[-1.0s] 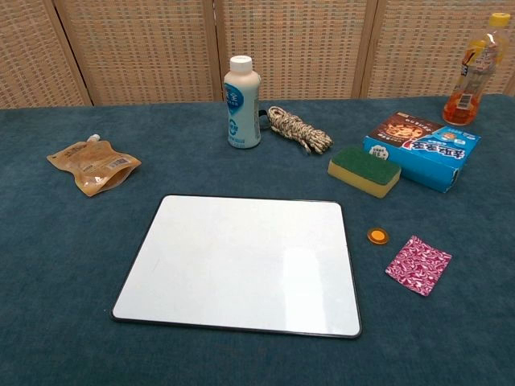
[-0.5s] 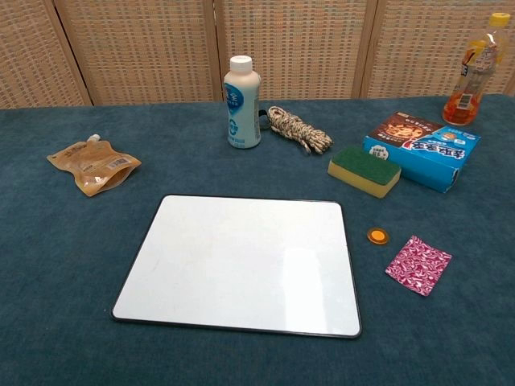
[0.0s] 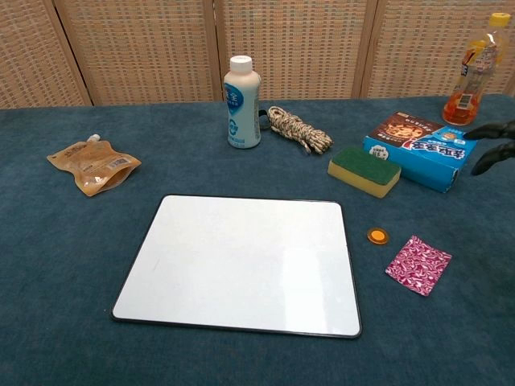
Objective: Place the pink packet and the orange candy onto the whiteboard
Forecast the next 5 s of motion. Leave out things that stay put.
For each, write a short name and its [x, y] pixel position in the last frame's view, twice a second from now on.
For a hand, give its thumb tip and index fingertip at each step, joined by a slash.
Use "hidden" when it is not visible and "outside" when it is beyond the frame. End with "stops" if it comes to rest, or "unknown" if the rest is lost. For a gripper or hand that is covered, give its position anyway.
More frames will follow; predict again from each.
pink patterned packet: [418, 265] [418, 265] [418, 265] [418, 265] [421, 268] [418, 263] [350, 241] [271, 251] [268, 257] stops
five-fingered robot hand: [513, 237]/[474, 172] [513, 273]/[423, 220] [479, 287]/[390, 243] [458, 288]/[379, 248] [452, 290]/[389, 257] [437, 282]/[395, 256] [370, 259]/[326, 230] [298, 256]/[246, 216] [330, 223]/[277, 170] [395, 230]/[373, 200] [386, 249]/[367, 221]

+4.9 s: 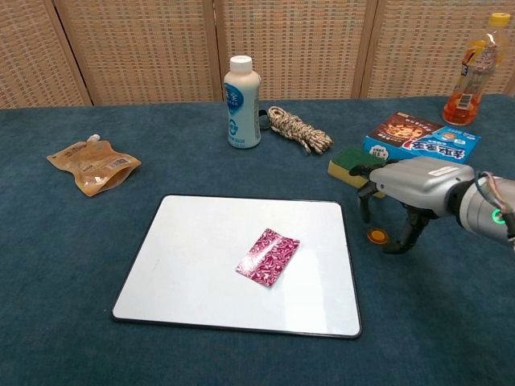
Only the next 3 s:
round orange candy: [377, 236] [378, 236] [379, 239] [373, 239] [321, 215] [271, 240] [261, 244]
five-fingered robot hand: [386, 249]/[366, 220] [386, 249]/[369, 222] [387, 251]/[375, 229] [381, 251]/[370, 230] [327, 228]/[319, 206] [277, 253]/[270, 231] [276, 253]/[256, 220]

